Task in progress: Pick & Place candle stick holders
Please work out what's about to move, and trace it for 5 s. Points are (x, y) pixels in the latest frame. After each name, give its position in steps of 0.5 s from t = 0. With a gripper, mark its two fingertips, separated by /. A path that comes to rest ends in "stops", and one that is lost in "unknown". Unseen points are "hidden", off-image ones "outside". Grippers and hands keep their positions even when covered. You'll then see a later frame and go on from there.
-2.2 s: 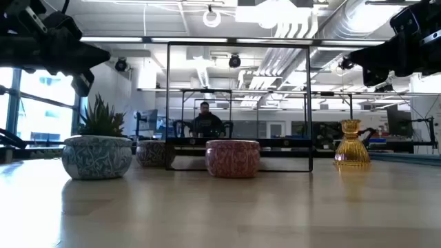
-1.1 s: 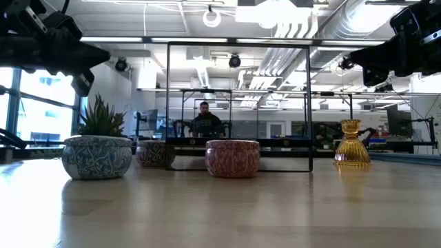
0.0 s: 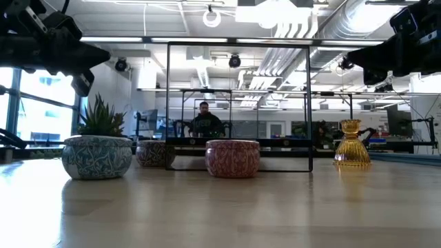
amber glass candlestick holder: (351, 144) (351, 144) (351, 144) (351, 144) (351, 144) (351, 144) (351, 144) (351, 144) (351, 144) (338, 121) (315, 82)
robot's left gripper: (107, 58)/(107, 58) (107, 58)/(107, 58) (107, 58)/(107, 58) (109, 58)/(109, 58) (113, 64)/(112, 63) (117, 72)/(109, 55) stops
robot's right gripper: (345, 57)/(345, 57) (341, 50)/(341, 50) (341, 50)/(341, 50) (337, 63)/(336, 69) (342, 65)/(342, 74) (341, 94)/(346, 101) (345, 114)/(350, 119) (347, 129)/(354, 131) (343, 131)/(349, 130) (341, 129)/(343, 128) (313, 75)/(315, 76)

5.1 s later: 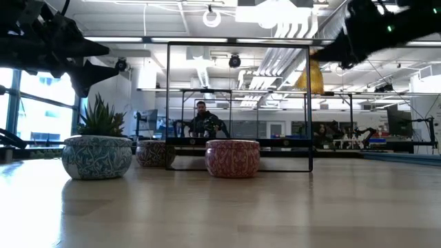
amber glass candlestick holder: (311, 74) (276, 43) (225, 68) (217, 91) (209, 111) (208, 117) (211, 120) (216, 124) (220, 126) (211, 125) (211, 125)
robot's right gripper: (307, 57)/(310, 58) (272, 29)/(274, 32) (223, 54)/(224, 57) (209, 89)/(211, 92) (206, 100)/(209, 101) (204, 105)/(208, 106) (209, 113)/(213, 114) (214, 117)/(218, 118) (212, 117)/(222, 120) (210, 89)/(220, 91) (247, 37)/(252, 41)

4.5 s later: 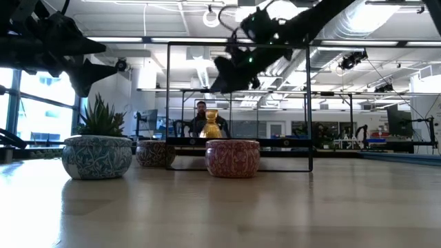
robot's left gripper: (115, 71)/(103, 51) (115, 71)/(103, 50) (115, 71)/(103, 50) (115, 71)/(103, 50) (114, 71)/(103, 49) (110, 65)/(95, 41) (109, 64)/(93, 40) (107, 61)/(88, 35) (101, 58)/(81, 30) (111, 69)/(98, 45) (106, 65)/(85, 39)
robot's right gripper: (210, 89)/(220, 91) (247, 37)/(252, 41) outside/(330, 18) outside/(392, 27) outside/(433, 37) outside outside/(366, 20) outside/(323, 30) outside/(313, 20) outside/(318, 19) outside/(324, 29)

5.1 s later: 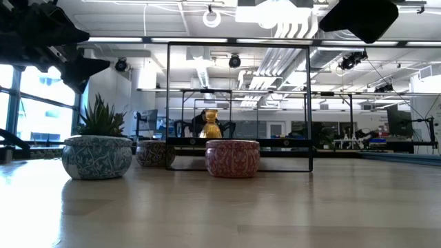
robot's left gripper: (106, 65)/(86, 40) (114, 75)/(99, 41) (115, 79)/(100, 44) (117, 83)/(95, 60) (122, 109)/(106, 98) (131, 131)/(115, 128) (131, 137)/(114, 135) (140, 127)/(129, 124) (146, 131)/(138, 128) (157, 142)/(149, 148) (158, 152)/(152, 158)
robot's right gripper: outside/(322, 25) outside/(320, 24) outside/(322, 23) outside outside stops

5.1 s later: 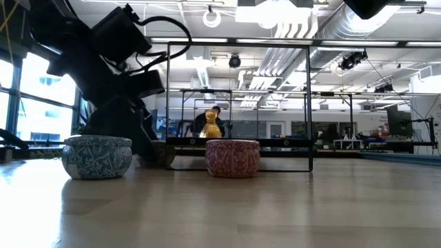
brown patterned ceramic pot: (155, 154) (147, 153) (139, 152) (143, 115) (157, 87) (182, 84) (207, 81) (209, 106) (208, 115) (206, 124) (205, 126)
robot's left gripper: (162, 150)/(156, 154) (162, 151)/(157, 153) (145, 155)/(141, 160) (144, 104)/(140, 114) (168, 73)/(163, 82) (199, 39)/(195, 28) (211, 87)/(209, 76) (212, 112)/(210, 102) (210, 123)/(208, 112) (210, 123)/(207, 107) (220, 109)/(220, 92)

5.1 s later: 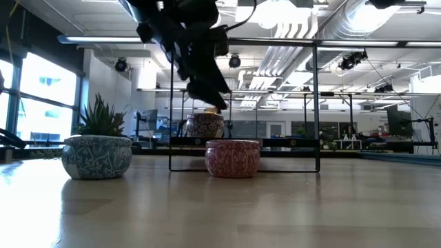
robot's left gripper: (222, 105)/(223, 89) (205, 61)/(205, 42) (124, 14)/outside outside outside outside outside outside outside outside outside

